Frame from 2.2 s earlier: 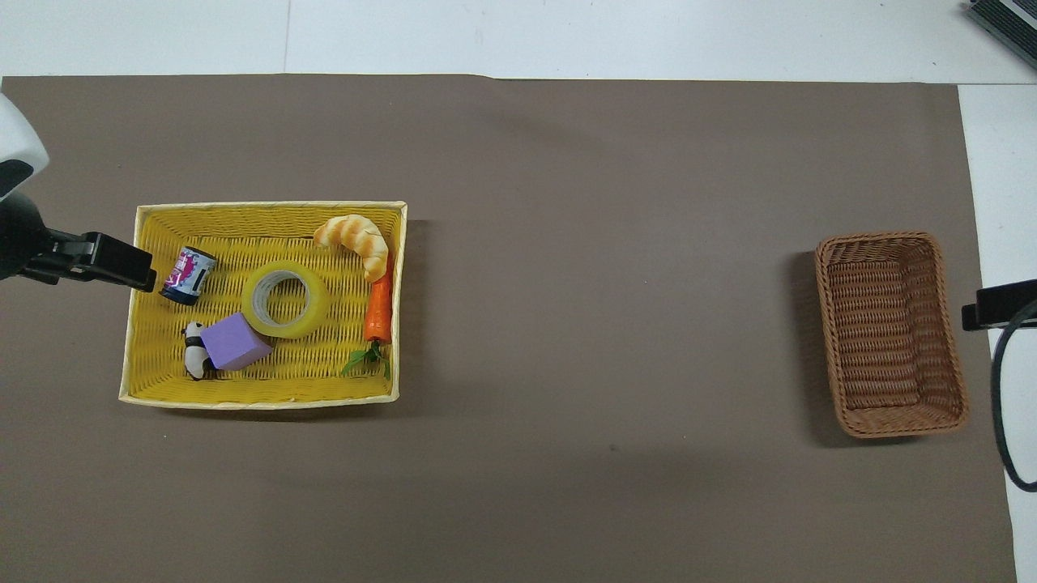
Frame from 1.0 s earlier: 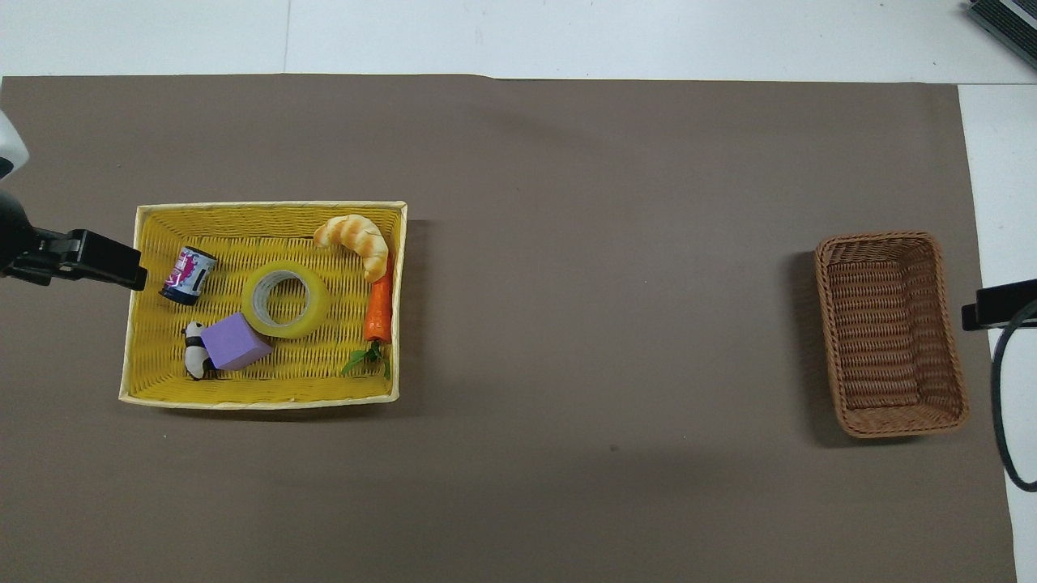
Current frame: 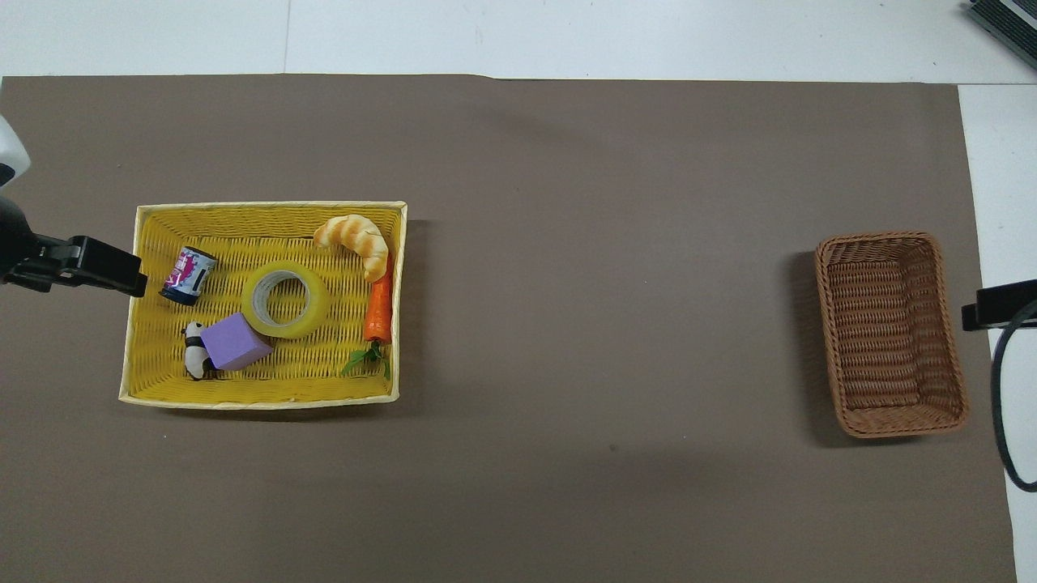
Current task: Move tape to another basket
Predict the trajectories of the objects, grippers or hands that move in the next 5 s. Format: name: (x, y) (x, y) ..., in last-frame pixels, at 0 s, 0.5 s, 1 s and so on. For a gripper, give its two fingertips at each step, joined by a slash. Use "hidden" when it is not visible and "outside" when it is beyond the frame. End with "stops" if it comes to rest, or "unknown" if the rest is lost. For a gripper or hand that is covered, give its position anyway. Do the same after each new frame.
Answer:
yellow tape roll: (285, 300) (285, 300) (285, 300) (285, 300) (285, 300) (285, 300) (280, 300) (270, 299) (252, 275) (344, 287) (457, 310)
robot's left gripper: (135, 285)/(45, 281) (150, 272)/(64, 269) (188, 262)/(111, 260) (210, 270)/(141, 263) (246, 277)/(186, 268) (270, 299)/(213, 288) (264, 302)/(242, 298) (245, 292)/(232, 289) (226, 272)/(212, 270) (318, 284)/(303, 284) (431, 311)/(415, 313)
robot's right gripper: outside/(971, 318) outside/(971, 318) outside/(971, 318) outside/(971, 319) outside/(971, 319) outside/(972, 319) outside/(972, 319) outside/(972, 319) outside/(967, 333) (988, 346)/(915, 333) (862, 336)/(796, 325)

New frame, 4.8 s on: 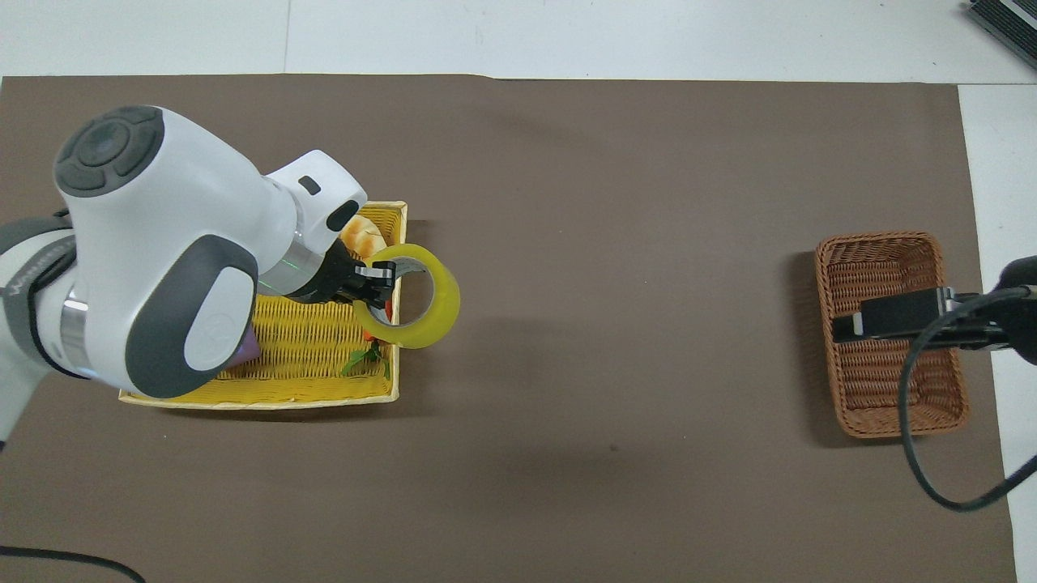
yellow tape roll: (407, 296) (510, 325) (603, 345) (655, 360) (671, 357) (679, 355) (683, 346) (713, 341) (819, 332) (878, 322) (887, 319)
robot's left gripper: (382, 298)/(366, 299) (478, 328)/(462, 330) (575, 346)/(558, 348) (628, 361)/(610, 362) (640, 354)/(623, 355) (648, 354)/(631, 356) (662, 339)/(599, 347) (605, 300)/(534, 318) (464, 252)/(399, 273) (301, 250)/(234, 243) (189, 254)/(108, 245)
robot's right gripper: (905, 339)/(834, 331) (802, 336)/(742, 324) (730, 343)/(679, 320) (713, 355)/(664, 333) (710, 360)/(667, 344) (682, 360)/(673, 357) (683, 359)/(683, 359) (703, 356)/(703, 356) (833, 340)/(833, 340) (888, 332)/(888, 332) (889, 326)/(889, 326)

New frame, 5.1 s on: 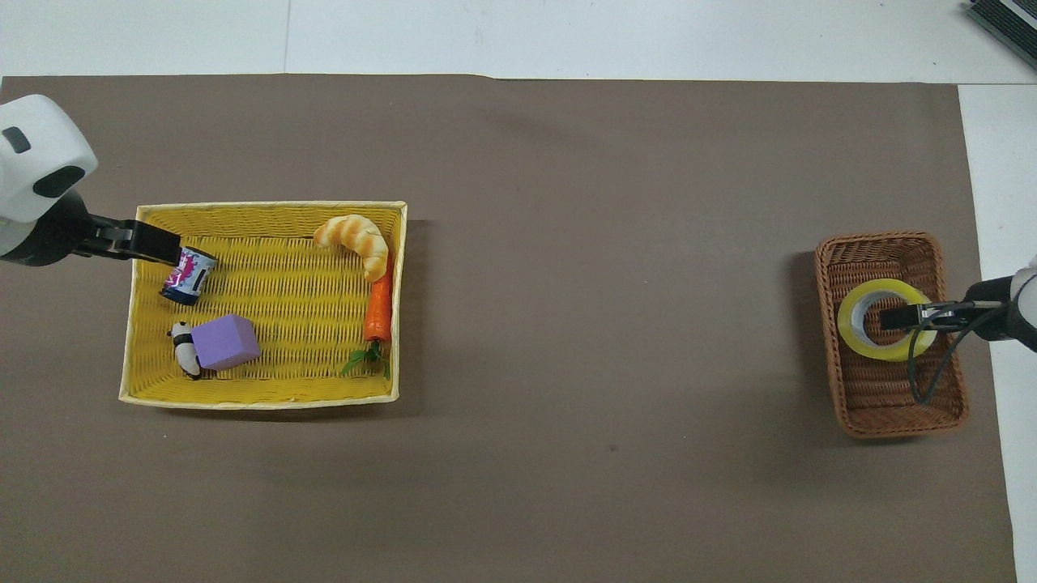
robot's left gripper: (171, 254)/(88, 246) (159, 254)/(74, 246) (120, 256)/(31, 249) (119, 267)/(28, 257) (107, 268)/(13, 258) (96, 267)/(2, 259) stops
robot's right gripper: (891, 325)/(890, 325) (902, 327)/(875, 326) (931, 302)/(884, 301) (937, 258)/(882, 266) (921, 257)/(851, 258) (991, 292)/(906, 280) outside/(971, 299) outside/(982, 308) outside/(981, 300) stops

